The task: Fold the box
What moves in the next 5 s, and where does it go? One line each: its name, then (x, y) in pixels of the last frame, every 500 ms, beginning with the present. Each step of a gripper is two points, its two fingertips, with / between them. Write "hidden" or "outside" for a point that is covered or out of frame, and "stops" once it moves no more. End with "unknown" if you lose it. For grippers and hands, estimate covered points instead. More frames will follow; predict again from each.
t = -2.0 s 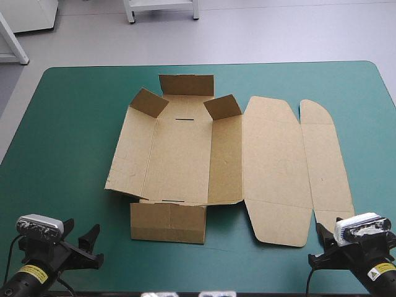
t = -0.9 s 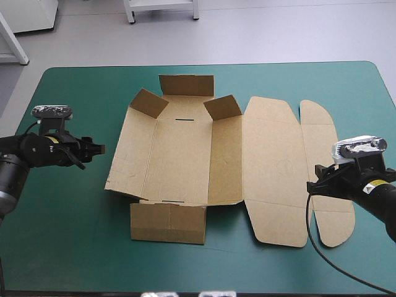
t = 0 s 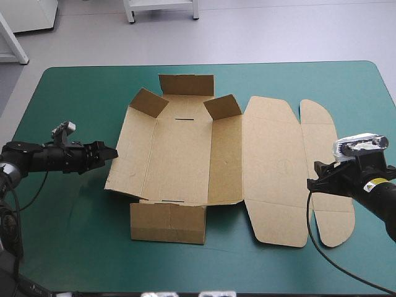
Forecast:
brown cardboard box: (230, 166) (232, 165) (237, 164) (232, 167) (209, 177) (187, 186) (186, 192) (194, 197) (202, 202) (205, 202) (205, 202)
left gripper: (116, 158)/(118, 152) (138, 162)/(141, 157) (147, 160)/(149, 156) (147, 151)/(149, 148) (147, 131)/(148, 131) (147, 110)/(148, 114) (157, 110)/(157, 118) (172, 118)/(171, 130) (187, 126)/(184, 143) (193, 124)/(190, 143) (193, 124)/(191, 144)
right gripper: (316, 162)/(341, 160) (315, 165)/(340, 162) (314, 167)/(340, 164) (314, 168)/(339, 164) (313, 169)/(339, 166) (313, 170)/(338, 167) (312, 170)/(337, 166) (311, 169)/(335, 166) (310, 167)/(333, 165) (309, 144)/(323, 147) (309, 108)/(314, 92)

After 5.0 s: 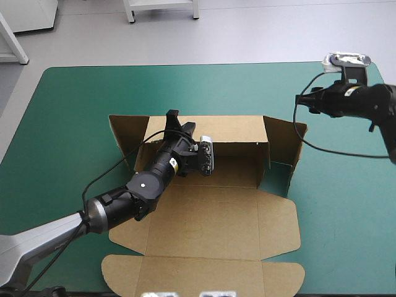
left gripper: (193, 124)/(191, 144) (193, 124)/(191, 144) (193, 124)/(191, 144) (193, 124)/(191, 144) (193, 124)/(191, 144) (193, 124)/(191, 144) (194, 124)/(191, 144) (194, 124)/(191, 144) (194, 124)/(191, 143) (194, 120)/(192, 137) (196, 116)/(194, 133)
right gripper: (311, 108)/(316, 91) (287, 110)/(295, 100) (285, 116)/(293, 106) (286, 133)/(290, 119) (280, 144)/(290, 134) (273, 153)/(286, 146) (267, 161)/(281, 154) (256, 164)/(274, 159) (248, 163)/(269, 157) (248, 147)/(270, 143) (247, 135)/(268, 134)

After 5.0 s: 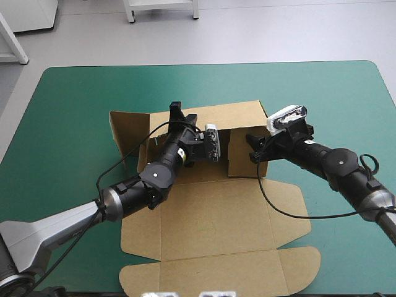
brown cardboard box: (211, 199) (212, 199) (213, 200) (217, 203) (222, 203) (228, 201) (231, 197) (229, 190) (227, 183) (226, 179) (226, 179)
left gripper: (196, 116)/(194, 133) (196, 116)/(195, 133) (196, 116)/(195, 135) (188, 118)/(211, 153) (149, 110)/(176, 143) (92, 98)/(108, 116) (60, 94)/(70, 103) (65, 101)/(75, 111) (71, 109)/(79, 119) (75, 112)/(82, 122) (78, 111)/(85, 121)
right gripper: (246, 135)/(268, 134) (251, 132)/(267, 132) (259, 131)/(268, 132) (257, 131)/(267, 132) (259, 129)/(269, 128) (263, 124)/(273, 123) (263, 117)/(275, 114) (260, 106)/(273, 102) (257, 95)/(272, 90) (257, 111)/(272, 106) (260, 117)/(274, 112)

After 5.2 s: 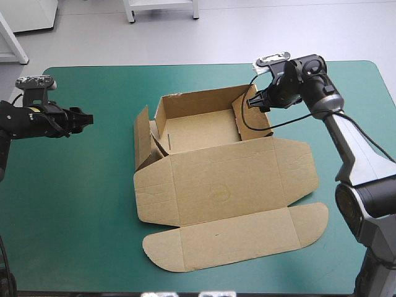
brown cardboard box: (226, 179) (231, 175) (237, 170) (244, 144) (247, 121) (248, 122) (251, 123) (242, 127) (225, 134) (215, 142) (217, 156)
left gripper: (79, 110)/(87, 121) (81, 109)/(88, 120) (82, 109)/(89, 118) (101, 105)/(106, 110) (132, 98)/(133, 96) (153, 87)/(153, 82) (169, 76)/(168, 70) (173, 69)/(174, 67) (165, 65)/(171, 72) (159, 70)/(169, 79) (160, 92)/(171, 93)
right gripper: (261, 110)/(276, 105) (263, 108)/(274, 104) (265, 106)/(273, 103) (286, 83)/(293, 81) (304, 63)/(311, 61) (302, 64)/(310, 62) (301, 66)/(308, 64) (291, 70)/(298, 67) (273, 75)/(280, 73) (261, 84)/(268, 83) (260, 101)/(267, 101)

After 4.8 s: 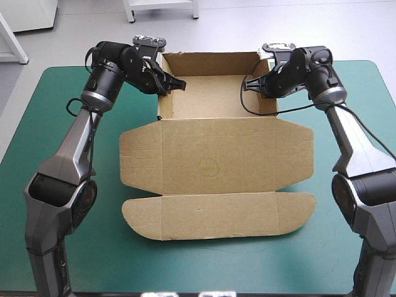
brown cardboard box: (218, 150) (216, 167) (218, 169) (220, 172) (221, 174) (222, 174) (222, 174) (234, 174) (274, 172) (314, 170) (336, 181)
left gripper: (158, 85)/(170, 86) (163, 105)/(173, 105) (165, 101)/(177, 101) (166, 96)/(181, 96) (168, 92)/(185, 91) (131, 106)/(148, 121) (58, 172)/(92, 186) (49, 195)/(81, 207) (51, 199)/(82, 211) (52, 203)/(83, 215) (50, 199)/(81, 211)
right gripper: (262, 94)/(269, 93) (258, 113)/(265, 113) (259, 110)/(270, 109) (259, 107)/(275, 105) (260, 103)/(281, 101) (272, 95)/(293, 90) (268, 101)/(288, 96) (270, 112)/(288, 109) (312, 110)/(324, 107) (353, 107)/(361, 105) (389, 129)/(392, 129)

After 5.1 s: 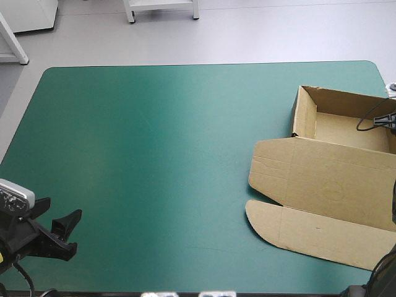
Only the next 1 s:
left gripper: (50, 199)/(81, 210) (44, 194)/(76, 206) (36, 194)/(69, 204)
right gripper: (394, 132)/(395, 133) (386, 107)/(393, 108) (306, 112)/(332, 109)

